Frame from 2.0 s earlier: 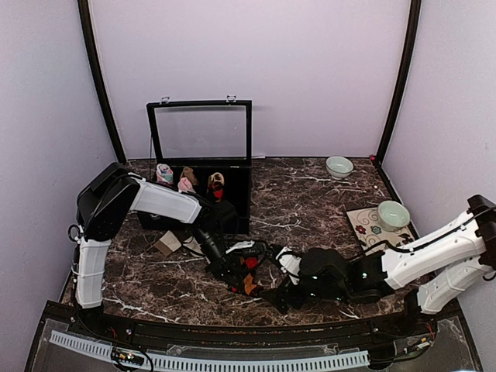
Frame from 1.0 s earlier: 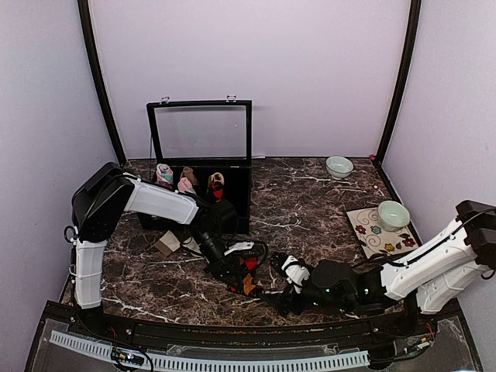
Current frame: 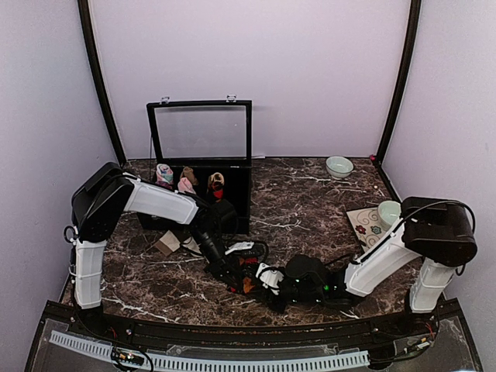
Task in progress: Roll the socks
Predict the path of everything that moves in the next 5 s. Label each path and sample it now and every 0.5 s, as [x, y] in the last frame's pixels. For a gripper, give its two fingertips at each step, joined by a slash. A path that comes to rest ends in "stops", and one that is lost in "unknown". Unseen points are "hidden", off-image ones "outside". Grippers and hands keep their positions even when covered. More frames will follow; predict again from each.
black, red and orange argyle sock: [245, 276] [245, 275] [241, 274] [239, 275] [238, 275] [237, 274] [239, 275] [242, 277] [239, 277] [236, 277] [234, 277]
robot's left gripper: [240, 287]/[239, 288] [239, 280]/[236, 289] [228, 274]/[224, 286] [222, 266]/[219, 279] [229, 280]/[224, 294] [234, 280]/[229, 293] [238, 284]/[237, 287] [238, 284]/[237, 286] [235, 286]/[234, 287] [235, 286]/[234, 288] [233, 287]/[230, 291]
robot's right gripper: [247, 293]/[251, 284] [247, 291]/[248, 288] [249, 292]/[250, 290] [246, 294]/[247, 292] [245, 291]/[246, 290] [245, 291]/[246, 291] [250, 292]/[259, 290] [285, 306]/[294, 293] [246, 295]/[254, 274] [240, 297]/[243, 281] [236, 293]/[238, 286]

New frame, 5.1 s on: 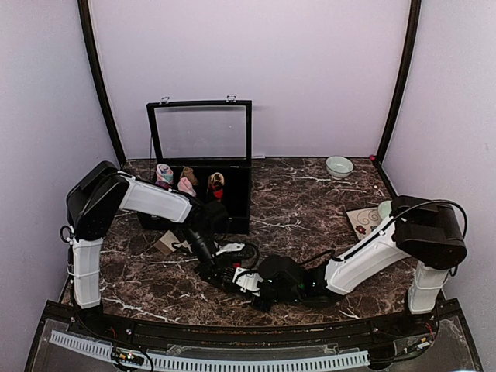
black, red and orange argyle sock: [233, 277] [227, 279] [226, 281] [237, 283] [250, 285] [227, 293] [204, 301] [198, 302] [196, 302] [194, 302] [192, 304]
robot's left gripper: [233, 286]/[229, 292] [222, 274]/[216, 283] [224, 266]/[222, 272] [238, 274]/[236, 279] [256, 281]/[253, 288] [248, 265]/[245, 275] [234, 216]/[235, 228] [197, 234]/[196, 243] [197, 243]/[197, 250] [178, 195]/[179, 206] [189, 295]/[184, 304]
robot's right gripper: [236, 293]/[237, 288] [235, 297]/[236, 293] [235, 298]/[237, 295] [243, 305]/[245, 301] [244, 309]/[246, 305] [232, 311]/[233, 308] [216, 325]/[218, 322] [210, 326]/[212, 324] [210, 324]/[212, 322] stops

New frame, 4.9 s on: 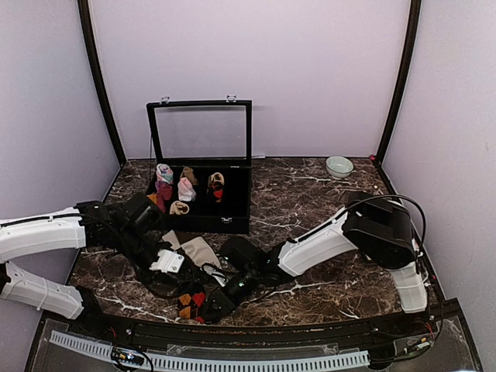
black, red and orange argyle sock: [192, 303] [194, 305] [200, 301] [207, 288] [211, 284] [215, 280] [216, 276] [215, 271] [215, 267] [231, 268] [258, 251]
robot's left gripper: [185, 278]/[181, 286] [195, 304]/[186, 318] [201, 293]/[194, 309] [211, 277]/[203, 301] [212, 265]/[206, 289] [210, 277]/[203, 299] [223, 271]/[217, 290] [220, 260]/[215, 280] [215, 254]/[212, 265] [207, 218]/[206, 256] [227, 227]/[226, 256]
robot's right gripper: [211, 320]/[213, 319] [211, 319]/[213, 318] [211, 313]/[213, 313] [218, 297]/[220, 297] [219, 290]/[221, 290] [221, 290]/[223, 290] [221, 287]/[222, 288] [215, 277]/[217, 278] [214, 268]/[215, 269] [243, 267]/[245, 267] [278, 246]/[281, 245]

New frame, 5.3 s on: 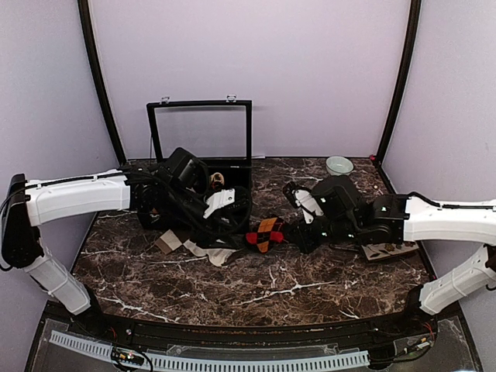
black, red and orange argyle sock: [266, 234] hidden hidden [257, 277] [257, 277] [249, 280] [236, 281] [225, 283] [219, 285] stops
robot's left gripper: [236, 226]/[235, 245] [218, 240]/[219, 253] [233, 250]/[235, 263] [256, 259]/[256, 272] [259, 260]/[257, 273] [260, 259]/[258, 272] [261, 260]/[259, 273] [259, 258]/[257, 274] [222, 208]/[228, 236] [202, 238]/[199, 263] [213, 288]/[206, 301]
robot's right gripper: [285, 234]/[287, 232] [274, 278]/[276, 274] [260, 296]/[261, 292] [259, 297]/[260, 294] [256, 298]/[257, 294] [249, 298]/[250, 295] [240, 298]/[242, 295] [227, 303]/[229, 301] [222, 308]/[224, 307] stops

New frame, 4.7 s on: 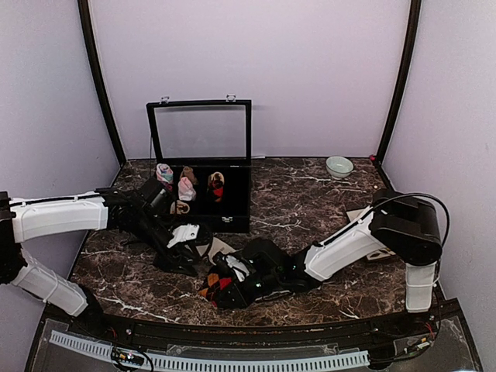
black, red and orange argyle sock: [218, 286] [217, 288] [217, 287] [216, 285] [216, 283] [218, 280] [218, 280] [218, 279] [214, 278] [205, 276] [198, 277]
robot's left gripper: [201, 260]/[197, 275] [212, 295]/[207, 305] [214, 293]/[208, 304] [217, 296]/[213, 304] [214, 284]/[212, 291] [214, 285]/[211, 292] [214, 285]/[211, 292] [214, 285]/[212, 292] [214, 285]/[211, 292] [205, 275]/[200, 293] [181, 240]/[181, 267]
robot's right gripper: [223, 308]/[225, 306] [223, 312]/[225, 311] [222, 312]/[226, 311] [228, 307]/[244, 296] [273, 292]/[299, 277] [269, 286]/[291, 262] [238, 297]/[244, 272] [226, 303]/[226, 283] [223, 289]/[223, 283] [217, 289]/[217, 285] [213, 292]/[213, 290]

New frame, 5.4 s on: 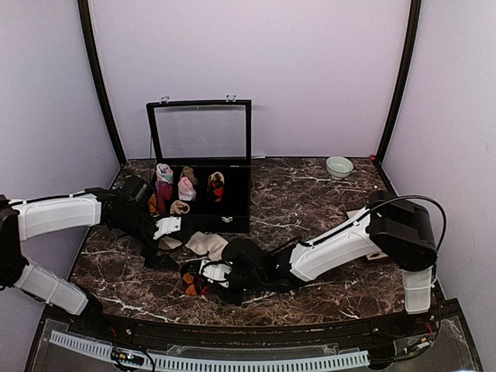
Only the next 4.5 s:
black, red and orange argyle sock: [196, 279] [205, 291] [212, 297] [214, 294] hidden hidden [213, 288] [208, 288] stops
robot's left gripper: [181, 238]/[178, 268] [203, 255]/[199, 285] [216, 256]/[211, 286] [228, 254]/[223, 284] [234, 252]/[230, 281] [236, 253]/[231, 282] [236, 252]/[231, 281] [219, 225]/[220, 255] [206, 233]/[205, 263] [183, 233]/[176, 270]
robot's right gripper: [210, 293]/[210, 291] [221, 308]/[221, 306] [221, 312]/[222, 310] [219, 308]/[220, 306] [230, 304]/[230, 303] [226, 301]/[226, 299] [222, 300]/[222, 298] [220, 305]/[220, 304] stops

